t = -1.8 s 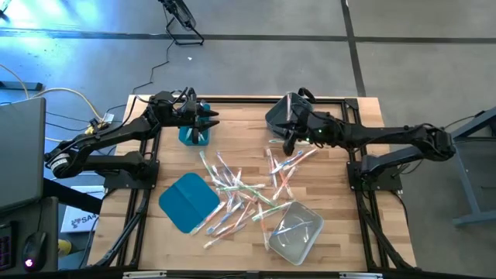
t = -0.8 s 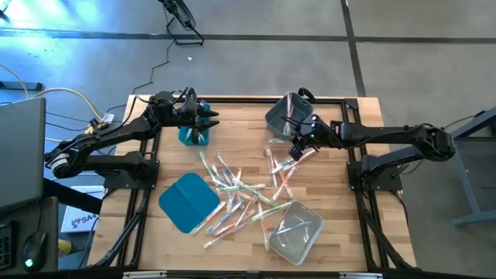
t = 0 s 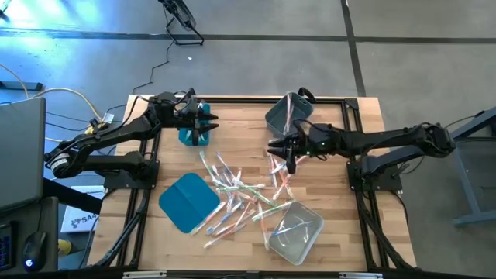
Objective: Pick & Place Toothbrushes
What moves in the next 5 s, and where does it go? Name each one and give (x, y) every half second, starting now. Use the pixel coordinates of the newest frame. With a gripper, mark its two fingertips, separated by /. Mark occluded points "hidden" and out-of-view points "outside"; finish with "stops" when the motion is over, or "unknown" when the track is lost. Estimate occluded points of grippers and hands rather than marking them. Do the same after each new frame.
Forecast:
robot's right gripper: (268, 151)/(269, 146) (261, 164)/(263, 159) (257, 189)/(257, 184) (263, 195)/(264, 191) (265, 197)/(266, 193) (263, 199)/(264, 195) (263, 200)/(264, 193) (263, 202)/(265, 194) (262, 201)/(264, 194) (263, 199)/(263, 198) (262, 196)/(262, 195)

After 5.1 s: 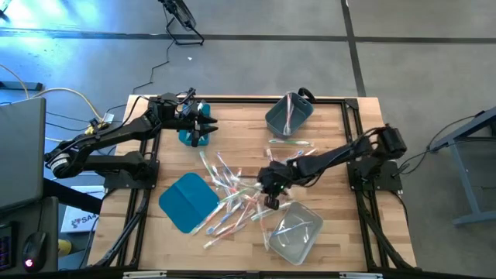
green wrapped toothbrush: (254, 186) (262, 150) (277, 139) (279, 134) (269, 132) stops
robot's left gripper: (217, 122)/(218, 128) (217, 122)/(218, 128) (217, 120)/(218, 126) (216, 118)/(218, 125) (216, 119)/(217, 125) (224, 123)/(223, 130) (240, 125)/(240, 132) (257, 126)/(256, 134) (264, 123)/(263, 131) (264, 125)/(263, 130) (263, 127)/(263, 128)
robot's right gripper: (262, 192)/(262, 191) (271, 159)/(272, 158) (293, 141)/(294, 140) (281, 144)/(281, 143) (269, 137)/(269, 137) (266, 139)/(266, 138) stops

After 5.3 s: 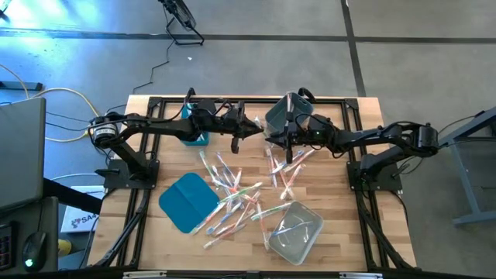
green wrapped toothbrush: (266, 133) (265, 132) (250, 121) (230, 113) (204, 108) (198, 112) (199, 116) (201, 117) (203, 118) stops
robot's left gripper: (263, 128)/(263, 129) (263, 129)/(263, 130) (257, 122)/(257, 123) (228, 103)/(228, 103) (206, 100)/(207, 101) (200, 104)/(200, 104) (203, 111)/(204, 111) (203, 110)/(204, 110) (199, 108)/(205, 109) (204, 102)/(209, 105) (211, 103)/(213, 104)
robot's right gripper: (265, 139)/(265, 138) (265, 143)/(265, 136) (276, 148)/(276, 137) (279, 149)/(279, 138) (279, 145)/(280, 134) stops

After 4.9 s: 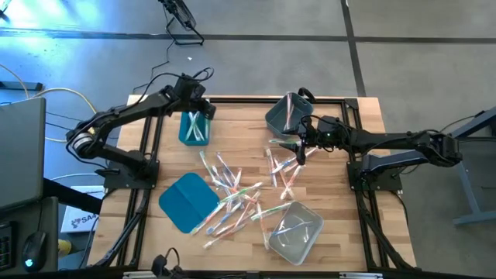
robot's left gripper: (209, 104)/(212, 106) (209, 104)/(209, 104) (206, 110)/(206, 111) (200, 115)/(200, 115) (198, 117)/(198, 117) (199, 120)/(199, 120) stops
robot's right gripper: (279, 144)/(281, 133) (279, 144)/(281, 133) (279, 144)/(281, 133) (279, 144)/(281, 133) (279, 144)/(281, 133) (279, 143)/(281, 134) (278, 142)/(281, 132) (277, 138)/(280, 130) (278, 137)/(279, 133) (282, 141)/(283, 139) (293, 153)/(294, 151)

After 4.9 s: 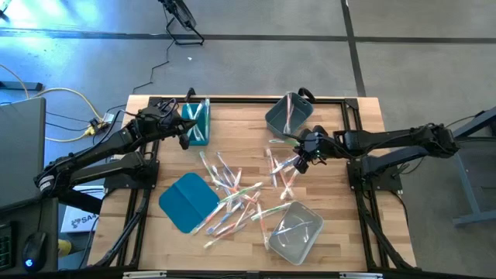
pink wrapped toothbrush: (299, 160) (299, 160) (299, 160) (299, 160) (298, 161) (299, 169) (296, 169) (293, 167) (282, 143) (272, 118) (287, 122)
robot's right gripper: (293, 151)/(294, 149) (292, 159)/(292, 157) (291, 171)/(293, 162) (288, 173)/(290, 164) (288, 174)/(290, 165) (288, 173)/(289, 171) (288, 173)/(288, 172) (281, 169)/(281, 168) (267, 153)/(267, 153) (261, 118)/(261, 118) (291, 121)/(291, 121)

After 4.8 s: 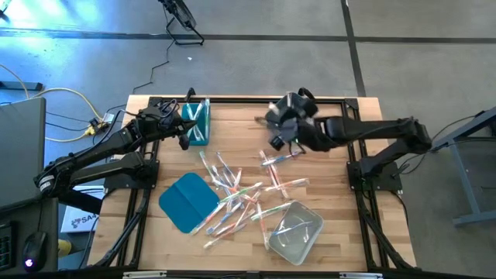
pink wrapped toothbrush: (281, 118) (295, 128) (297, 124) (292, 111) (293, 106) (294, 104) (292, 108) (290, 111) stops
robot's right gripper: (279, 116)/(279, 115) (298, 128)/(298, 128) (289, 123)/(289, 123) (283, 107)/(283, 107) (290, 98)/(290, 98) (297, 95)/(297, 95) (291, 97)/(291, 97) (288, 101)/(289, 101) (287, 102)/(291, 102) (291, 98)/(297, 97) (297, 90)/(302, 89)

